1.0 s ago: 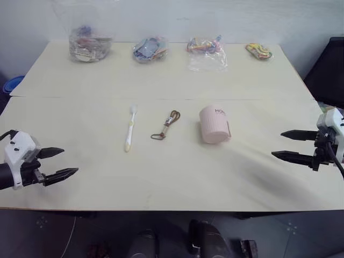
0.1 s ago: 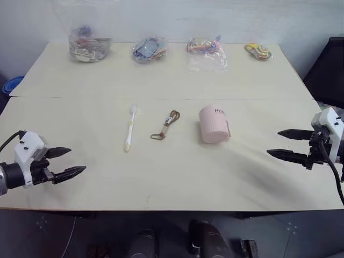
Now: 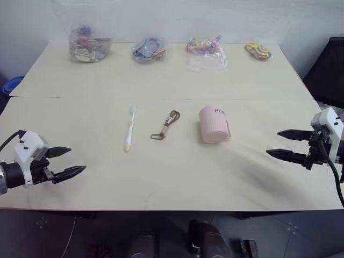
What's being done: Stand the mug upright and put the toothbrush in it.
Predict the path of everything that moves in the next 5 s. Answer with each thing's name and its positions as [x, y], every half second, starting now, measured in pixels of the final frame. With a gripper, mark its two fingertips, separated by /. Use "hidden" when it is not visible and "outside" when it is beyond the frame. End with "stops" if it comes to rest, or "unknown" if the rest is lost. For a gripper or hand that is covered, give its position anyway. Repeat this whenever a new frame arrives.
brown cord strap: [167, 125] [167, 125] [168, 125] [155, 125] [80, 125] [53, 132] [52, 134] [52, 134] hidden hidden hidden
pink mug: [214, 124] [214, 124] [214, 124] [214, 124] [214, 124] [214, 124] [213, 124] [204, 122] [192, 115] [166, 108] [170, 129]
left gripper: [87, 167]/[71, 149] [141, 145]/[126, 129] [173, 137]/[161, 130] [156, 132]/[152, 130] [83, 132]/[79, 130] [74, 128]/[55, 123] [105, 100]/[87, 86] [156, 139]/[150, 114] [156, 140]/[149, 116] [141, 137]/[130, 117] [141, 137]/[131, 117]
right gripper: [266, 151]/[277, 133] [236, 155]/[246, 130] [215, 158]/[228, 130] [216, 155]/[229, 129] [212, 153]/[223, 128] [214, 141]/[226, 120] [223, 113]/[237, 105] [215, 126]/[217, 123] [205, 114]/[206, 111] [180, 105]/[182, 98] [184, 133]/[189, 112]

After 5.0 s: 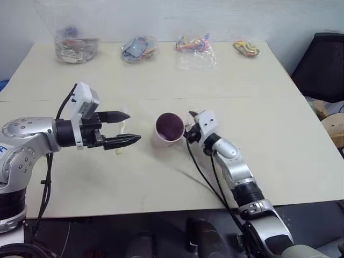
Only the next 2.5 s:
white and yellow toothbrush: [131, 128] [131, 128] [131, 128] [131, 128] [133, 61] [173, 74]
left gripper: [141, 137]/[131, 117] [141, 132]/[130, 113] [139, 119]/[135, 116] [137, 123]/[133, 121] [137, 61]/[135, 58] [178, 72]/[174, 69]
right gripper: [184, 133]/[189, 112] [195, 135]/[210, 118] [204, 135]/[210, 107] [202, 126]/[212, 99] [202, 127]/[214, 102] [205, 123]/[219, 99]

